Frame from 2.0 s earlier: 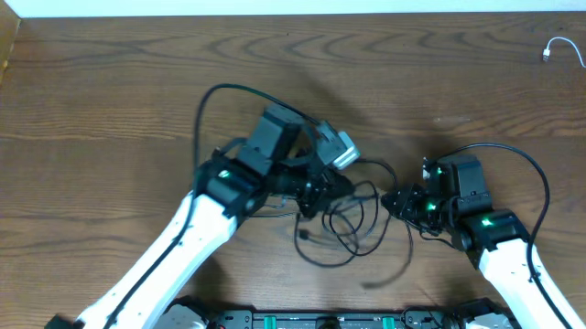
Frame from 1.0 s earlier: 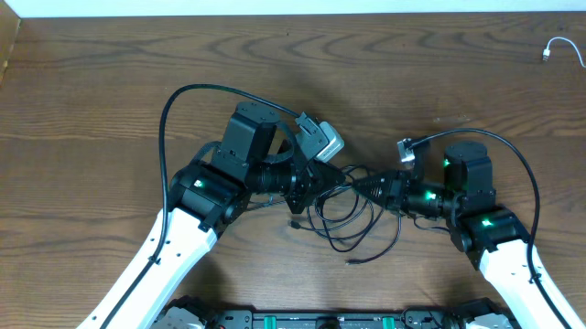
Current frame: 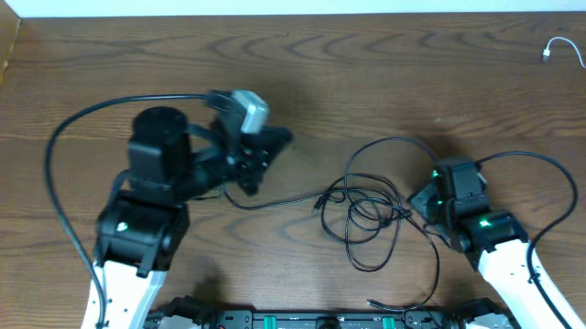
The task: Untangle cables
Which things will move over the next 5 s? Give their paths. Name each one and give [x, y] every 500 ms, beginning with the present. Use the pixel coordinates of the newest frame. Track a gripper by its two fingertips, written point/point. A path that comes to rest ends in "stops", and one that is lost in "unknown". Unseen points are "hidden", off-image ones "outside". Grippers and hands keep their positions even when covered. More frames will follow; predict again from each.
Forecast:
tangled black cables: [366, 209] [366, 201] [359, 198] [363, 187] [358, 179] [356, 174] [357, 171] [363, 164] [357, 177] stops
left gripper: [291, 133]/[291, 138] [274, 133]/[274, 137] [295, 142]/[295, 145] [298, 143]/[298, 147] [305, 147]/[305, 150] stops
right gripper: [411, 198]/[412, 204] [402, 163]/[401, 175] [385, 154]/[385, 158] [398, 130]/[396, 134] [377, 138]/[375, 144] [367, 139]/[366, 146] [366, 137]/[365, 142] [372, 97]/[369, 100] [313, 157]/[313, 164] [330, 152]/[330, 160] [359, 146]/[361, 158]

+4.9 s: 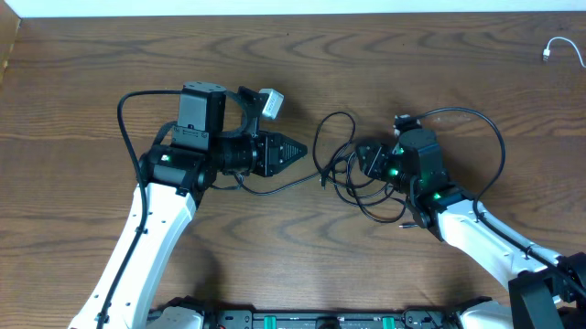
tangled black cables: [355, 174] [355, 174] [355, 174] [361, 167] [367, 161] [373, 159] [378, 159] [379, 158] [380, 156] [377, 153] [362, 141]
left gripper: [307, 148]/[307, 152] [307, 148]/[307, 152] [306, 148]/[306, 152] [313, 152]/[313, 156] [320, 156]/[320, 160] [336, 159]/[337, 167] [353, 162]/[354, 173] [363, 162]/[363, 174] [372, 162]/[371, 175] [377, 160]/[376, 172] [365, 149]/[367, 154]
right gripper: [358, 146]/[360, 159] [363, 145]/[363, 153] [356, 143]/[355, 149] [369, 133]/[368, 137] [382, 122]/[380, 126] [385, 118]/[384, 122] [386, 117]/[385, 121] [386, 120]/[385, 123] [386, 122]/[385, 125] [386, 124]/[384, 128] [383, 128]/[382, 132]

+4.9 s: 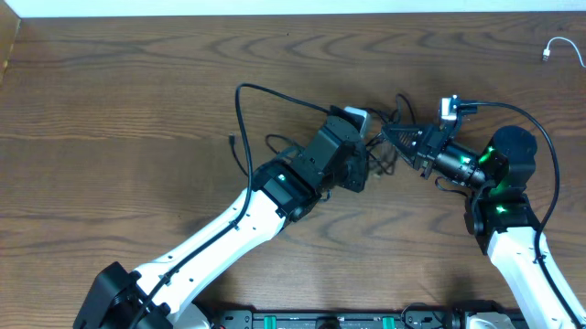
tangled black cables: [363, 142] [359, 137] [359, 137] [357, 142] [354, 142] [344, 137] [313, 133] [307, 142] stops
left gripper: [366, 151]/[368, 156] [361, 142]/[363, 147] [362, 136]/[363, 142] [361, 136]/[363, 141] [359, 134]/[361, 140] [342, 126]/[343, 132] [292, 123]/[294, 129] [287, 129]/[288, 134] stops
right gripper: [383, 128]/[382, 132] [385, 129]/[385, 133] [385, 131]/[385, 134] [380, 140]/[380, 144] [384, 137]/[384, 141] [388, 134]/[388, 138] [390, 147]/[389, 151] [402, 162]/[402, 166] [403, 162]/[410, 176] [404, 162]/[415, 183] [405, 163]/[419, 188]

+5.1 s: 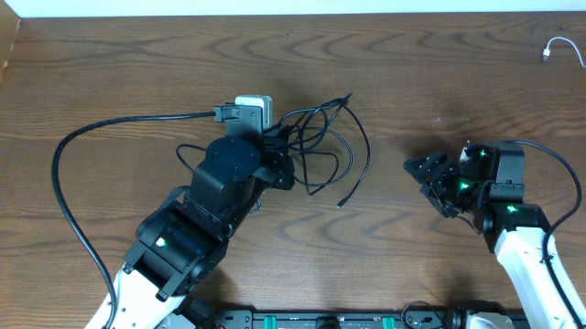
tangled black cables: [307, 145] [307, 145] [307, 145] [307, 147] [306, 149] [315, 145] [323, 154] [323, 161] [322, 165] stops
left gripper: [287, 130]/[289, 135] [287, 130]/[289, 135] [287, 130]/[289, 135] [287, 131]/[289, 137] [286, 132]/[288, 138] [300, 132]/[302, 137] [314, 138]/[316, 144] [315, 143]/[317, 149] [313, 147]/[315, 152] stops

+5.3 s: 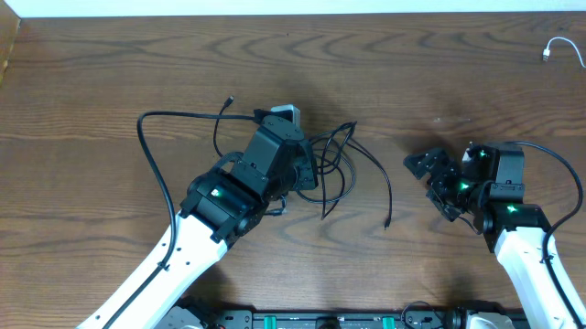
tangled black cables: [322, 168] [321, 170] [321, 171] [321, 172] [322, 172] [322, 172] [321, 172] [320, 172] [320, 173] [320, 178] [309, 181]
left gripper: [310, 151]/[312, 156] [310, 152]/[312, 158] [310, 153]/[311, 159] [314, 157]/[315, 163] [320, 162]/[320, 167] [319, 161]/[320, 167] [316, 159]/[317, 164] [315, 158]/[317, 163] [317, 158]/[319, 164] [315, 159]/[316, 164] [305, 155]/[306, 161]
right gripper: [405, 161]/[427, 194] [405, 162]/[427, 195] [406, 162]/[427, 197] [382, 171]/[394, 191] [355, 177]/[355, 182] [350, 176]/[350, 181] [340, 168]/[340, 172] [332, 162]/[332, 166] [337, 164]/[336, 168] [371, 179]/[371, 185] [393, 185]/[393, 191]

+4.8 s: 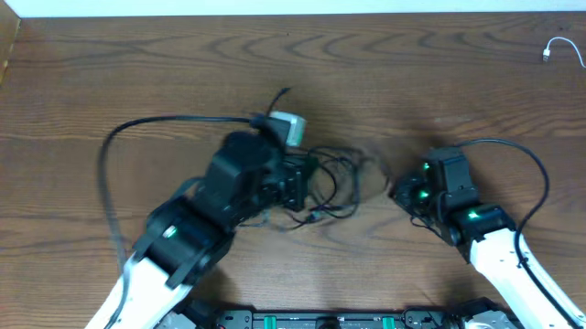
tangled black cables: [320, 181] [291, 181] [311, 186] [317, 186] [325, 178] [337, 163] [332, 163] [327, 170] [326, 173] stops
left gripper: [314, 159]/[315, 164] [290, 150]/[292, 155] [314, 153]/[315, 158] [326, 158]/[327, 163] [311, 144]/[312, 149] [277, 117]/[278, 122] [254, 128]/[255, 133] [264, 137]/[265, 142] [281, 145]/[281, 150] [302, 149]/[302, 154] [315, 149]/[315, 154]
right gripper: [392, 188]/[391, 195] [394, 180]/[396, 186] [344, 185]/[354, 200] [344, 185]/[348, 193] [372, 188]/[375, 196] [420, 193]/[425, 205] [475, 196]/[476, 207] [479, 196]/[479, 207] [479, 196]/[479, 208] [474, 198]/[475, 216] [457, 199]/[465, 226]

